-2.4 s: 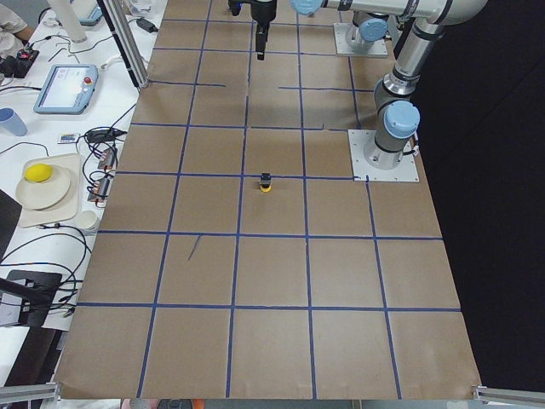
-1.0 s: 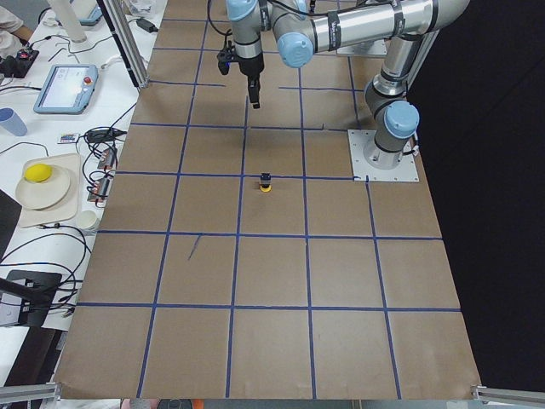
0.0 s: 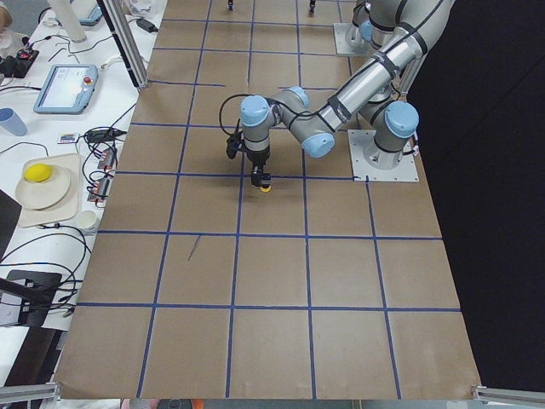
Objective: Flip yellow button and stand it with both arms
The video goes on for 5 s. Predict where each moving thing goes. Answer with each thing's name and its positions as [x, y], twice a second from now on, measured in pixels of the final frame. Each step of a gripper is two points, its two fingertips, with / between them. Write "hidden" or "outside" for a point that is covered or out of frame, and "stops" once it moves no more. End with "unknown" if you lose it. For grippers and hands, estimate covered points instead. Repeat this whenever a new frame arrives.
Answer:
yellow push button with black body: [266, 182] [266, 182] [264, 166] [261, 148] [260, 136] hidden hidden hidden hidden hidden hidden
robot's left gripper: [260, 186]/[263, 166] [268, 187]/[271, 168] [268, 185]/[270, 172] [262, 173]/[263, 167] [264, 113]/[266, 106] [270, 53]/[272, 45] [271, 8]/outside outside outside stops

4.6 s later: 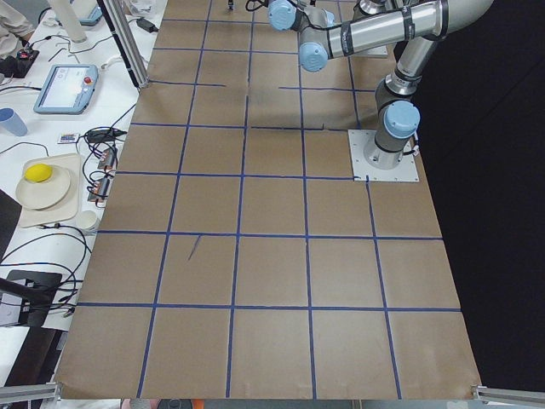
robot's left gripper: outside outside outside outside outside outside outside outside outside outside [264, 2]/outside

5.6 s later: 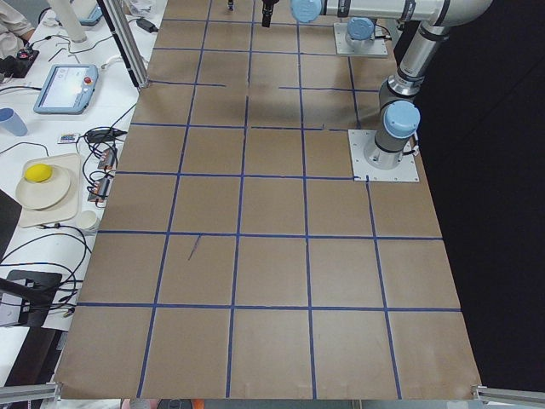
robot's left gripper: [264, 26]/[267, 2] [266, 45]/[267, 27] [260, 66]/[260, 48] stops
robot's right gripper: outside outside outside outside outside [258, 1]/outside [260, 3]/outside [261, 4]/outside [263, 8]/outside [262, 7]/outside [262, 0]/outside

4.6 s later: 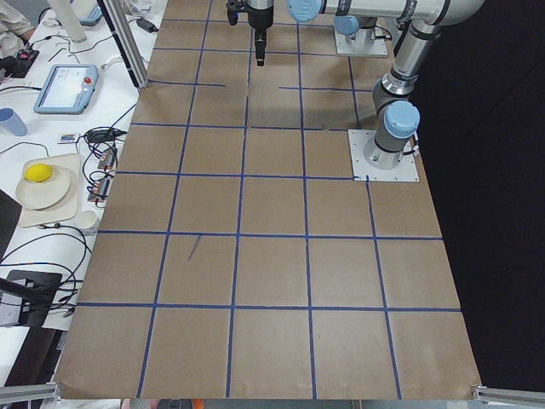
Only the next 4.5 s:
robot's right gripper: [262, 6]/outside outside outside outside outside outside stops

